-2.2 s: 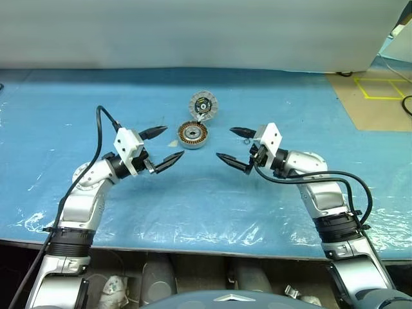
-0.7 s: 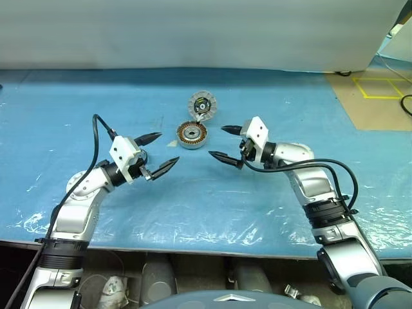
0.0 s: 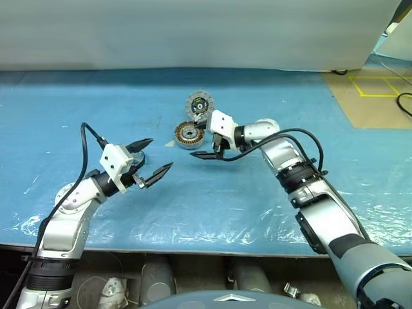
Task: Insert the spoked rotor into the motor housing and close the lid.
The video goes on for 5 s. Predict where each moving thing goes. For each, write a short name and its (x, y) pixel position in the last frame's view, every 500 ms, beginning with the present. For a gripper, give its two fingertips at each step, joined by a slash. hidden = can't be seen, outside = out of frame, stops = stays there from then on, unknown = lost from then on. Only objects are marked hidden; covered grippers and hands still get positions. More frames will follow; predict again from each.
round motor housing with copper coils: (189, 135) (189, 135) (188, 135) (190, 134) (195, 148) (195, 155) stops
round gray lid with circuit board: (200, 106) (199, 105) (198, 105) (203, 105) (199, 116) (200, 122) stops
left gripper: (153, 139)/(173, 162) (153, 140)/(172, 162) (152, 140)/(171, 162) (152, 140)/(171, 162) (155, 141)/(174, 164) (157, 140)/(176, 164) (163, 145)/(181, 169) (172, 156)/(189, 178) (174, 159)/(191, 180) stops
right gripper: (194, 126)/(189, 154) (190, 127)/(191, 155) (189, 133)/(191, 152) (191, 136)/(194, 148) (201, 151)/(205, 162) (202, 160)/(206, 170) (197, 153)/(203, 165) (232, 114)/(230, 125) (243, 121)/(239, 130) (246, 138)/(241, 144) (245, 139)/(240, 144)

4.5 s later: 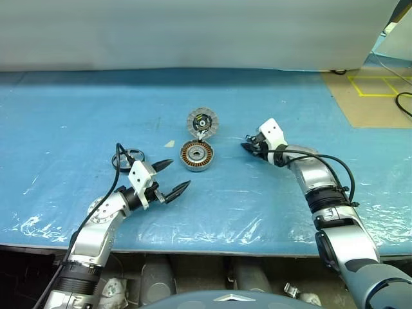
small dark ring: (244, 141) (243, 142) (243, 142) (240, 141) (232, 140) (216, 145) (197, 153) stops
right gripper: (246, 138)/(241, 144) (245, 139)/(240, 144) (245, 139)/(240, 145) (241, 139)/(237, 144) (233, 137)/(230, 142) (217, 141)/(214, 147) (198, 150)/(197, 156) stops

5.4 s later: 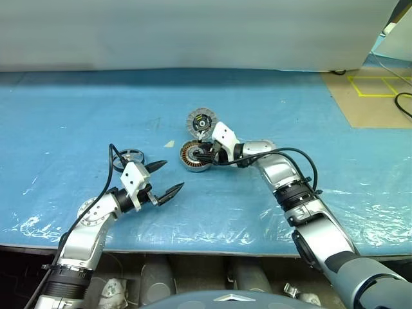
left gripper: (167, 161)/(184, 182) (168, 161)/(185, 183) (169, 161)/(186, 183) (169, 161)/(186, 182) (169, 161)/(186, 182) (169, 161)/(186, 182) (169, 161)/(186, 182) (169, 161)/(186, 183) (169, 161)/(186, 183) (161, 157)/(177, 177) (139, 147)/(153, 163)
right gripper: (198, 147)/(194, 155) (192, 141)/(191, 144) (192, 146)/(191, 148) (194, 148)/(193, 151) (195, 149)/(194, 152) (195, 152)/(195, 155) (194, 154)/(193, 157) (193, 155)/(192, 157) (192, 156)/(192, 158) (191, 154)/(190, 157) (192, 152)/(192, 155)

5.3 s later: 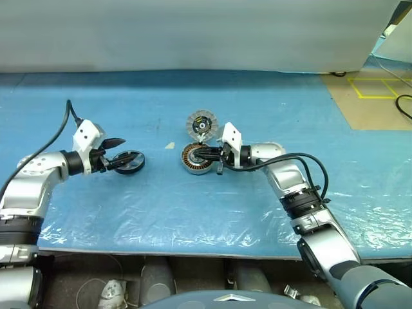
spoked rotor with black rim: (129, 162) (129, 162) (129, 162) (135, 160) (153, 152) (170, 145) (190, 141) (199, 146) (200, 150) (200, 153) (201, 155)
left gripper: (126, 140)/(138, 154) (125, 146)/(134, 157) (126, 153)/(132, 162) (134, 154)/(139, 161) (152, 146)/(155, 154) (170, 139)/(172, 146) (189, 135)/(192, 142) (198, 139)/(201, 146) (199, 143)/(202, 151) (199, 145)/(201, 154) (200, 140)/(204, 152)
right gripper: (193, 151)/(192, 153) (192, 153)/(192, 155) (192, 155)/(192, 157) (196, 156)/(195, 158) (203, 155)/(202, 157) (211, 155)/(210, 157) (220, 159)/(219, 161) (223, 162)/(222, 164) (223, 162)/(223, 164) stops

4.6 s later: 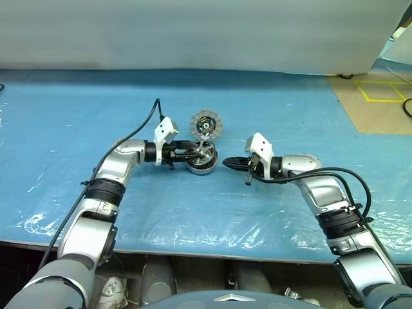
round gray lid with circuit board: (207, 126) (207, 126) (207, 126) (207, 126) (205, 126) (201, 127) (193, 136) (191, 153) stops
left gripper: (199, 145)/(201, 154) (201, 139)/(205, 151) (202, 147)/(204, 153) (201, 151)/(202, 154) (187, 151)/(189, 153) (172, 176)/(174, 178) (171, 180)/(173, 182) stops
right gripper: (223, 162)/(223, 164) (223, 158)/(223, 160) (221, 155)/(221, 157) (222, 148)/(221, 150) (227, 135)/(226, 137) (211, 121)/(210, 123) (194, 129)/(192, 131) (183, 155)/(182, 158) (182, 136)/(174, 162) (185, 138)/(177, 160) (187, 139)/(180, 158)

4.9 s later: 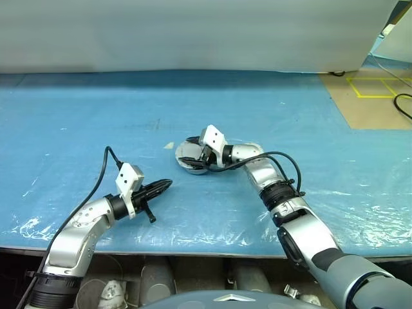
round gray lid with circuit board: (192, 154) (198, 154) (198, 156) (198, 157) (197, 157) (197, 157) (198, 157) stops
left gripper: (171, 180)/(173, 182) (172, 179)/(173, 182) (171, 180)/(172, 182) (173, 180)/(174, 183) (173, 181)/(174, 183) (175, 176)/(177, 178) (181, 165)/(182, 167) (186, 154)/(187, 156) stops
right gripper: (185, 139)/(178, 158) (192, 140)/(185, 159) (192, 141)/(185, 158) (193, 143)/(186, 161) (192, 142)/(185, 161) (192, 142)/(184, 161) (192, 143)/(185, 161) (192, 144)/(185, 162) (196, 141)/(187, 163) (207, 136)/(197, 155) (210, 154)/(205, 159)

